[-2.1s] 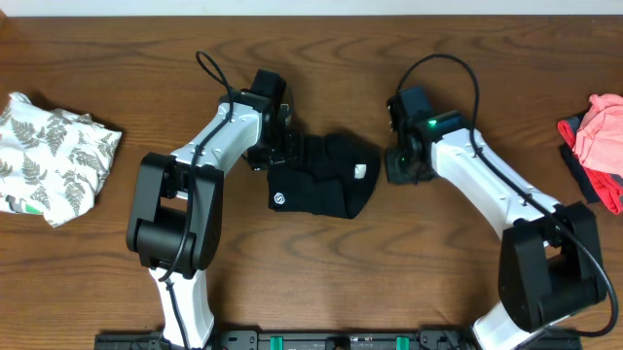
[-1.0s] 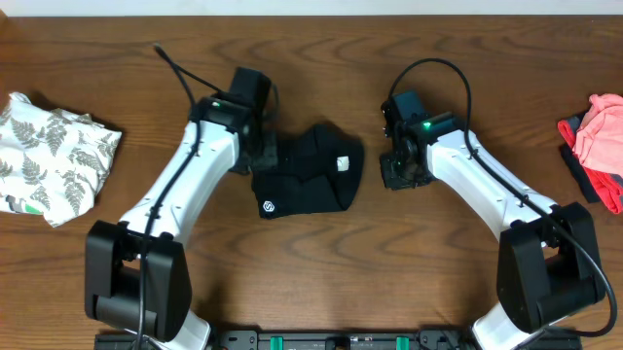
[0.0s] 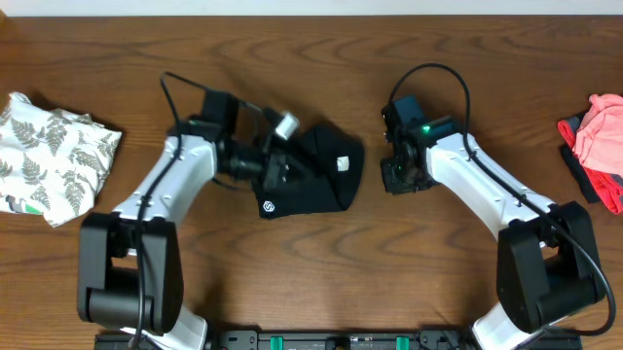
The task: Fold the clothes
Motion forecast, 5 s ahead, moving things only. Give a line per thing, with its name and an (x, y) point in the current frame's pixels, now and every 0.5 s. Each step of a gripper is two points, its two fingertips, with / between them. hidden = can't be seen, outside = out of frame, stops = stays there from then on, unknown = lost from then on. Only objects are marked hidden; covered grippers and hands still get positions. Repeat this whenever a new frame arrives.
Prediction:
robot's left gripper: (320, 170)/(320, 170) (330, 187)/(330, 188) (332, 191)/(333, 191) (327, 149)/(329, 151) (258, 126)/(262, 125) (234, 132)/(238, 130) stops
robot's right gripper: (397, 185)/(408, 184) (397, 187)/(409, 185) (397, 187)/(408, 185) (396, 184)/(407, 183) (338, 132)/(354, 126) (310, 153)/(324, 147) (310, 152)/(324, 147) (314, 161)/(314, 161) (323, 187)/(326, 187) (310, 189)/(321, 187) (318, 132)/(320, 132)

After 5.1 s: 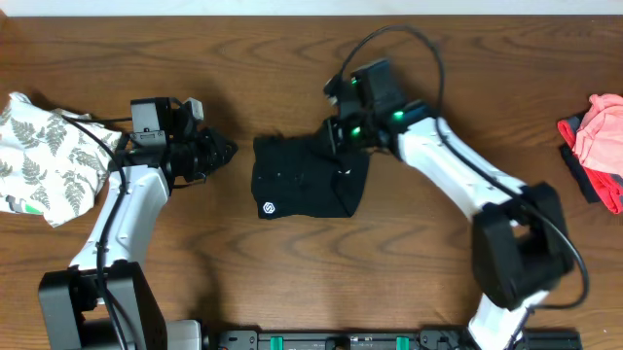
black garment with white logo: (309, 175) (310, 178) (311, 179) (311, 179) (310, 179) (310, 180) (310, 180) (309, 179) (301, 176) (296, 174) (296, 174)
robot's left gripper: (235, 137)/(239, 134) (235, 138)/(240, 135) (286, 140)/(287, 140) (306, 160)/(306, 160) (301, 164)/(302, 164) (272, 135)/(272, 135) (306, 161)/(306, 161) (312, 177)/(313, 177) (297, 171)/(298, 170) (271, 130)/(272, 130) (222, 185)/(223, 184)
robot's right gripper: (313, 144)/(314, 144) (327, 187)/(327, 187) (335, 141)/(337, 140) (394, 142)/(400, 141) (408, 143)/(413, 142) (409, 143)/(413, 142) (409, 143)/(413, 142) (409, 144)/(414, 144) (410, 145)/(414, 144) (379, 125)/(384, 124) (322, 105)/(326, 102)

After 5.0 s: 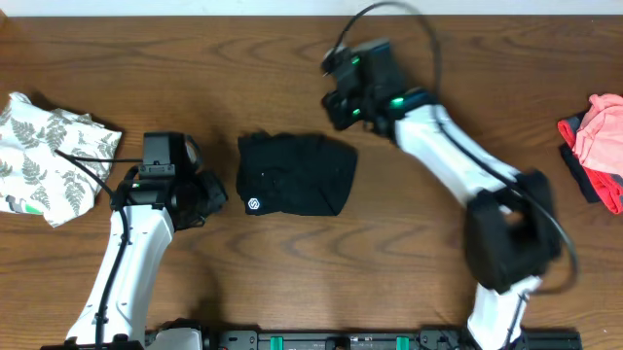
black garment with white logo: (296, 174) (296, 178) (281, 201) (281, 201) (281, 201) (281, 201) (267, 204) (259, 206) (259, 205) (260, 201) (260, 197)
robot's left gripper: (222, 185)/(223, 184) (219, 194)/(220, 193) (212, 212)/(227, 203) (211, 203)/(235, 190) (223, 210)/(249, 198) (224, 208)/(250, 196) (225, 205)/(250, 194) (210, 216)/(237, 196) (223, 210)/(248, 190) (241, 196)/(243, 194) (239, 184)/(241, 183)
robot's right gripper: (322, 105)/(326, 102) (319, 147)/(322, 145) (322, 194)/(325, 193) (345, 125)/(349, 124) (308, 179)/(310, 178) (309, 187)/(310, 186) (277, 183)/(277, 183) (288, 184)/(288, 184) (289, 184)/(289, 184) (291, 186)/(291, 186) (333, 153)/(333, 153)

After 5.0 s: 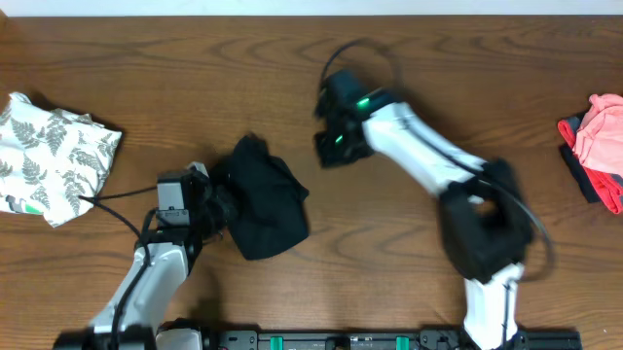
black garment with white logo: (262, 199) (211, 167) (124, 146) (68, 125) (48, 147) (53, 156) (51, 160) (51, 160) (48, 163) (43, 170) (45, 167)
robot's left gripper: (240, 188)/(241, 187) (208, 133)/(210, 132) (85, 104)/(86, 102) (30, 99)/(31, 97) (17, 130)/(18, 128) (15, 153)/(19, 131) outside (2, 79)/(3, 78) (46, 137)/(46, 136) (37, 141)/(35, 123) (36, 76)/(45, 61)
robot's right gripper: (326, 161)/(327, 161) (380, 133)/(380, 133) (385, 141)/(385, 141) (386, 142)/(386, 142) (387, 143)/(387, 143) (387, 143)/(387, 143) (387, 143)/(387, 143) (386, 141)/(386, 141) (388, 154)/(388, 154) (388, 154)/(388, 154) (385, 149)/(387, 148)

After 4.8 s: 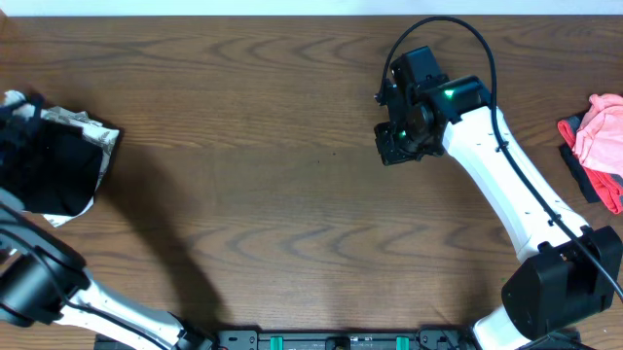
robot's left gripper: (35, 110)/(37, 90) (106, 54)/(120, 42) (200, 92)/(246, 91) (184, 106)/(235, 107) (168, 162)/(223, 161) (171, 204)/(224, 199) stops
robot's right gripper: (387, 153)/(388, 153) (396, 128)/(400, 128) (416, 101)/(464, 94) (426, 101)/(475, 93) (436, 145)/(488, 139) (434, 209)/(484, 204) (434, 222)/(483, 218) (450, 223)/(504, 216) (459, 223)/(516, 217) (454, 191)/(510, 187) (449, 198)/(503, 193)

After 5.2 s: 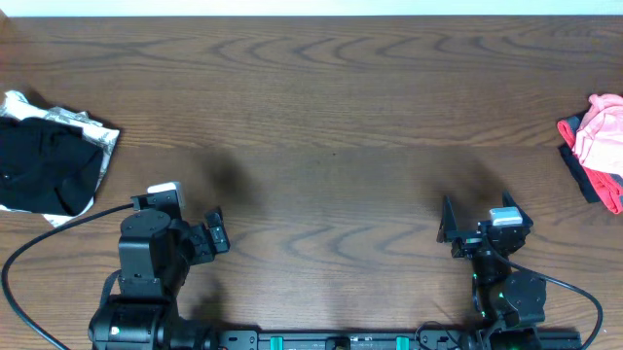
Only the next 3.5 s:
robot's left gripper: (171, 204)/(224, 199) (171, 204)/(224, 199) (169, 215)/(222, 211) (171, 186)/(223, 187) (176, 190)/(227, 191) stops

